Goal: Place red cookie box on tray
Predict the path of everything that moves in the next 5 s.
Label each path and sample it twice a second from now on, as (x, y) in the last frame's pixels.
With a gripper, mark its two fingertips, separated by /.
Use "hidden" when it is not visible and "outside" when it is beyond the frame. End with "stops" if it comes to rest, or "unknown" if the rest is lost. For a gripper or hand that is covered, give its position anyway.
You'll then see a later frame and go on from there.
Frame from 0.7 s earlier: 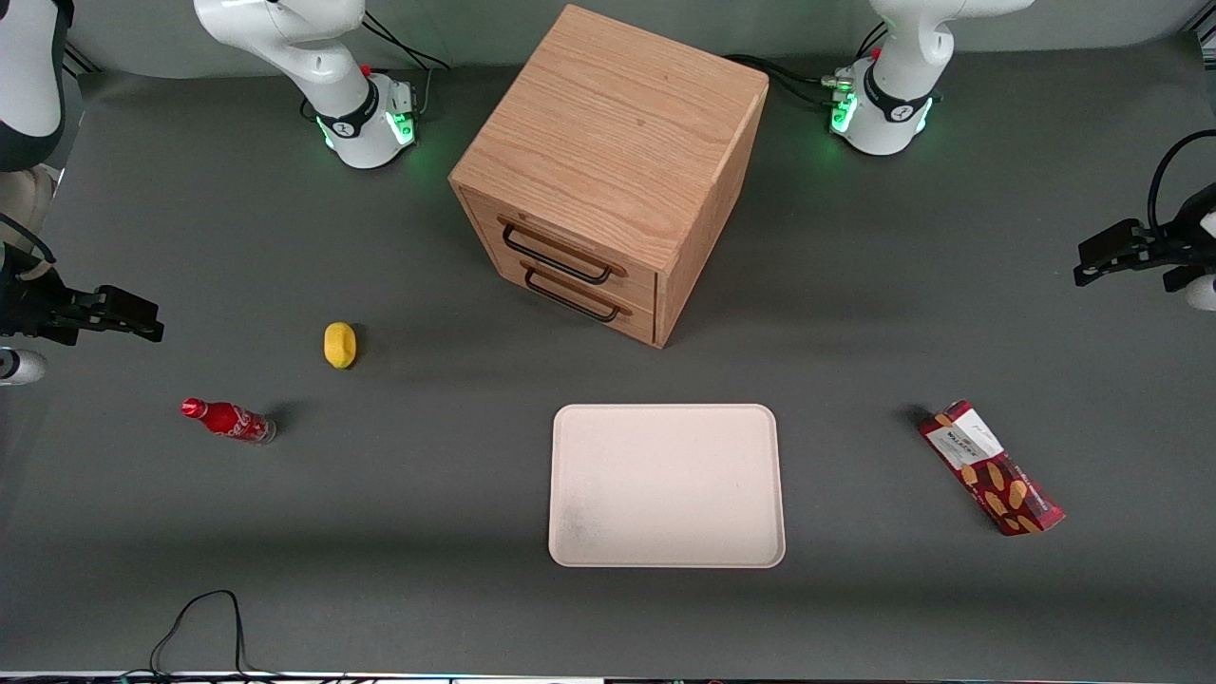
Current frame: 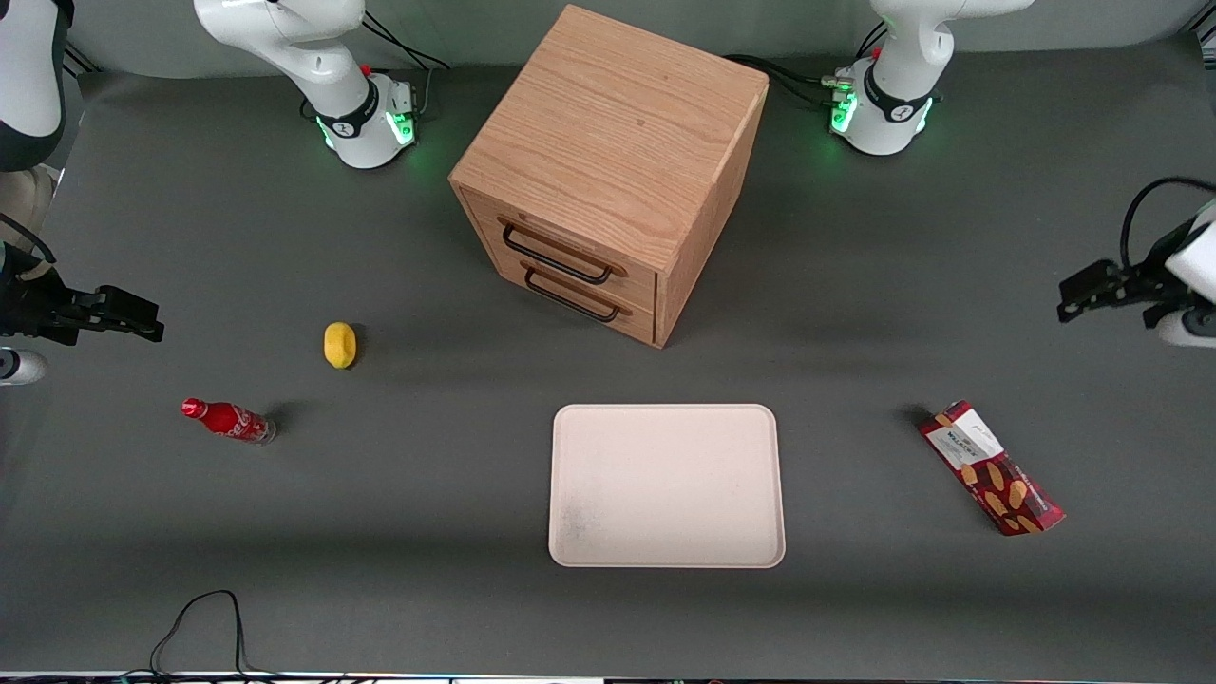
red cookie box: (992, 467) (992, 467) (992, 467) (992, 468) (993, 469) (982, 459) (893, 429) (785, 437) (753, 459) stops
right gripper: (1060, 313)/(1062, 289) (1031, 390)/(1037, 367) (1003, 466)/(1012, 446) (992, 490)/(1004, 473) (993, 485)/(1005, 471) (980, 467)/(989, 454) (881, 428)/(891, 416) (767, 433)/(785, 428) (739, 457)/(760, 455) (742, 468)/(766, 466) (789, 455)/(804, 446)

